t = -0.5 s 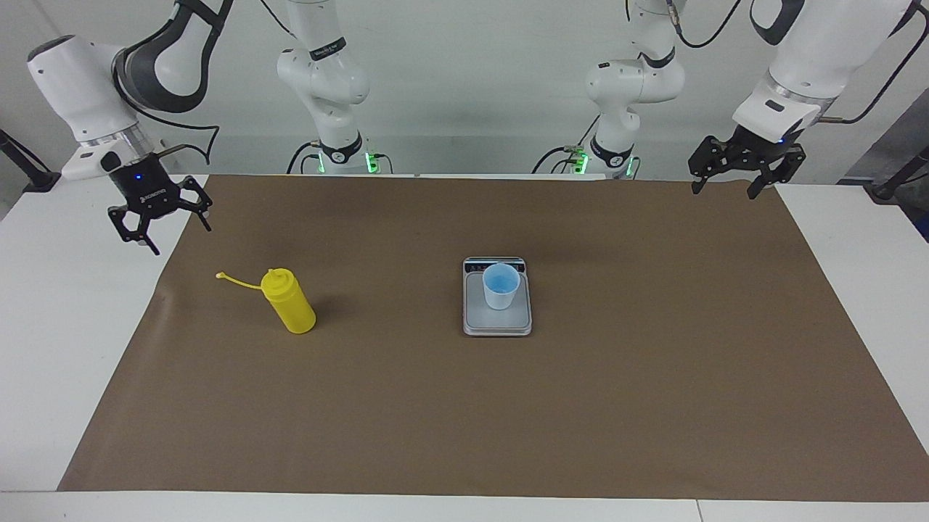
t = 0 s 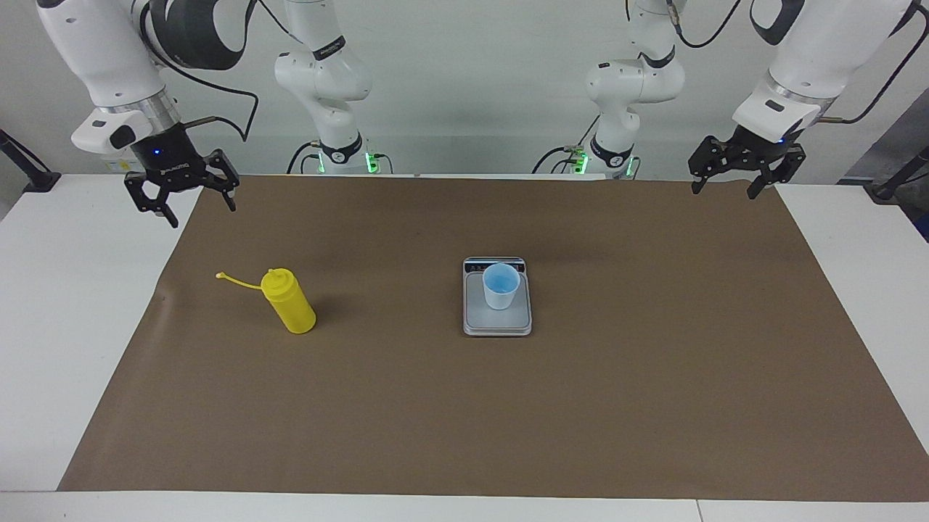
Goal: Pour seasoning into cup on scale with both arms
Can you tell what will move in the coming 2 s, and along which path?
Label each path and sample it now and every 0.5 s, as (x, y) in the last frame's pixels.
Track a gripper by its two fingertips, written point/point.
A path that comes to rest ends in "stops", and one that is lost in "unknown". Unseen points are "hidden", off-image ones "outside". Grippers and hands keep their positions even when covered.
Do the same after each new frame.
robot's right gripper: (177, 224)/(231, 209) (180, 197)/(238, 195) (175, 181)/(232, 187) (194, 181)/(249, 186) (214, 185)/(267, 187)

